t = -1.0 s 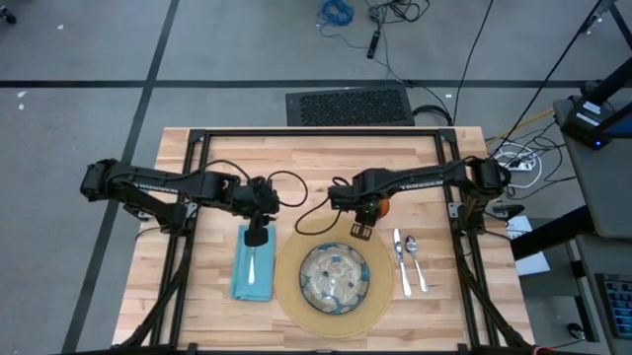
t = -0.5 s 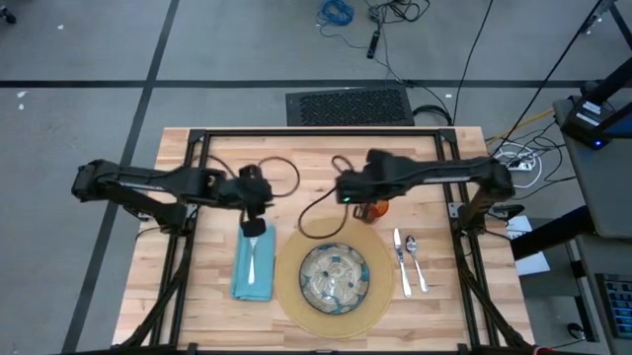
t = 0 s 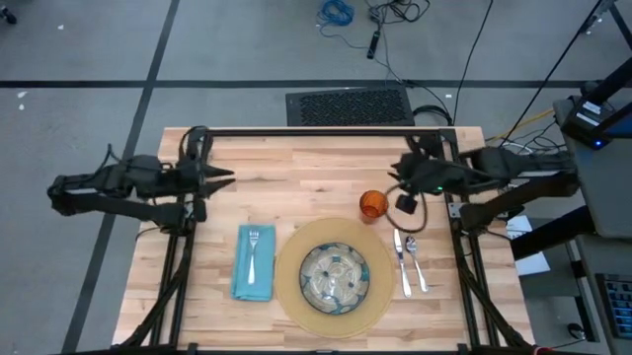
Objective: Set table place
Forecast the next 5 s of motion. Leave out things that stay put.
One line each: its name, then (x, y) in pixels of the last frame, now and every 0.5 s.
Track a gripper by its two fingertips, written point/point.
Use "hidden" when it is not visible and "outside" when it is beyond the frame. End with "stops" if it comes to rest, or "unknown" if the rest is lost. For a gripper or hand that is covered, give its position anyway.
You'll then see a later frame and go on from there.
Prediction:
robot's left gripper: (240, 175)/(240, 180) (242, 191)/(242, 196) (250, 197)/(250, 202) (254, 194)/(255, 198) (254, 184)/(254, 189) (249, 176)/(250, 180) (242, 164)/(244, 167) stops
robot's right gripper: (386, 172)/(389, 166) (387, 200)/(389, 194) (392, 200)/(394, 195) (395, 195)/(397, 190) (394, 186)/(397, 181) (397, 175)/(399, 170) (405, 162)/(408, 159) (410, 157)/(413, 154) stops

